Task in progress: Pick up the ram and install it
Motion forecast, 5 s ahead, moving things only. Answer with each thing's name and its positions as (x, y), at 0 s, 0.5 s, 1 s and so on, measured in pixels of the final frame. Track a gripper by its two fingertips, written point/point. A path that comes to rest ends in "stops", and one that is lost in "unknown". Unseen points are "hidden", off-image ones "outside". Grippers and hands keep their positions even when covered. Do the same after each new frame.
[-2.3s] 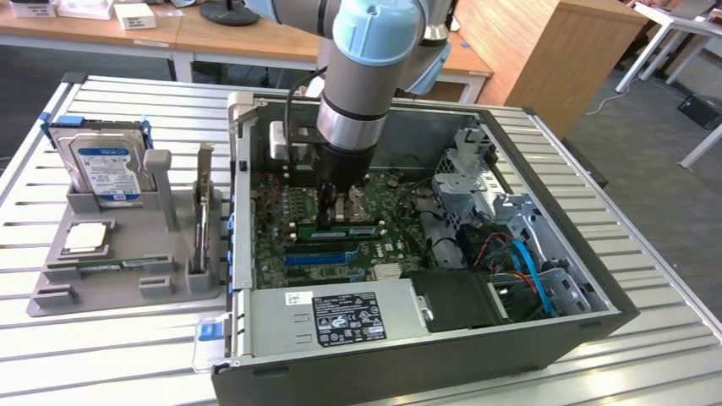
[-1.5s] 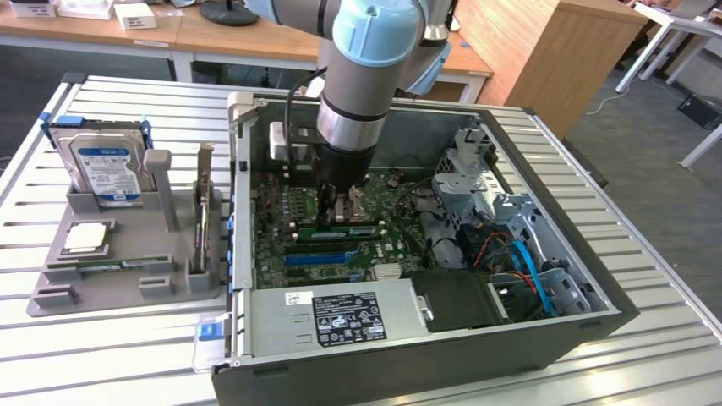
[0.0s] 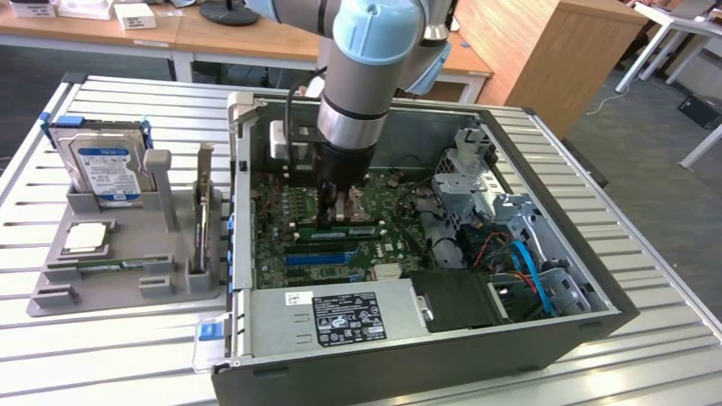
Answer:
black robot gripper: (324, 229)/(325, 226) (325, 224)/(326, 221) (326, 220)/(326, 217) (327, 217)/(327, 213) (328, 217)/(328, 213) (329, 217)/(329, 213) (338, 216)/(338, 212) (344, 215)/(344, 212) (347, 215)/(347, 212) (350, 215)/(350, 212) (353, 215)/(353, 212)

